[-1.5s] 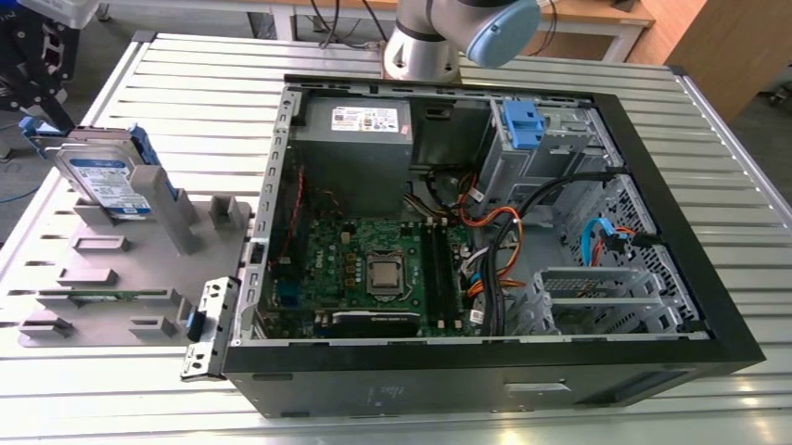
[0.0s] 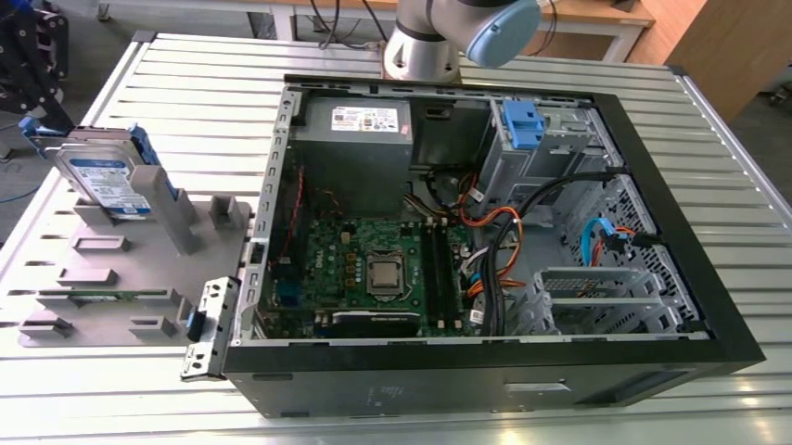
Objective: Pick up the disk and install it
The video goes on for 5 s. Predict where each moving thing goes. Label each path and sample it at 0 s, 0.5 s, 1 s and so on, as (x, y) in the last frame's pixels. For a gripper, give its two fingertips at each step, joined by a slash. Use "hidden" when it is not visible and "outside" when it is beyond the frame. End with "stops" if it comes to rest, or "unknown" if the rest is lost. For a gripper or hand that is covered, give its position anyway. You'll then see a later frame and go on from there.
gripper: (64, 128)/(63, 128) (63, 129)/(63, 129) (63, 129)/(63, 129) (66, 129)/(66, 129) (76, 129)/(75, 130) (81, 129)/(81, 130) stops

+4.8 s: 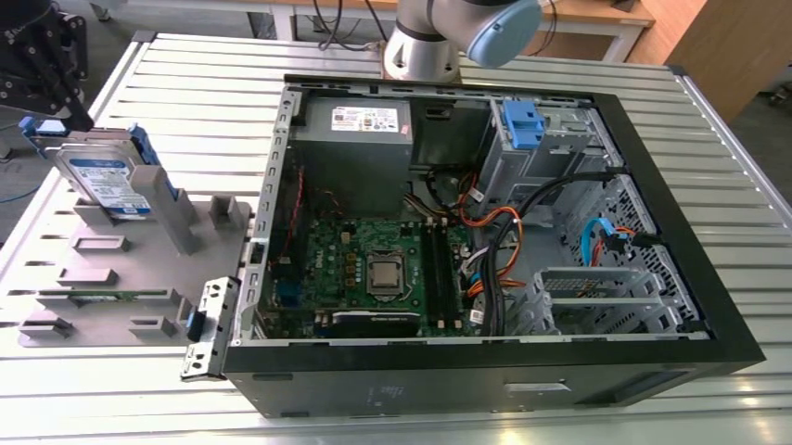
gripper: (85, 128)/(84, 129) (85, 128)/(85, 129) (82, 129)/(82, 129) (82, 129)/(82, 129) (82, 129)/(82, 129) (82, 128)/(81, 129) (87, 123)/(77, 135) (91, 114)/(70, 142) (93, 112)/(69, 144) (97, 118)/(73, 150) (101, 125)/(78, 156)

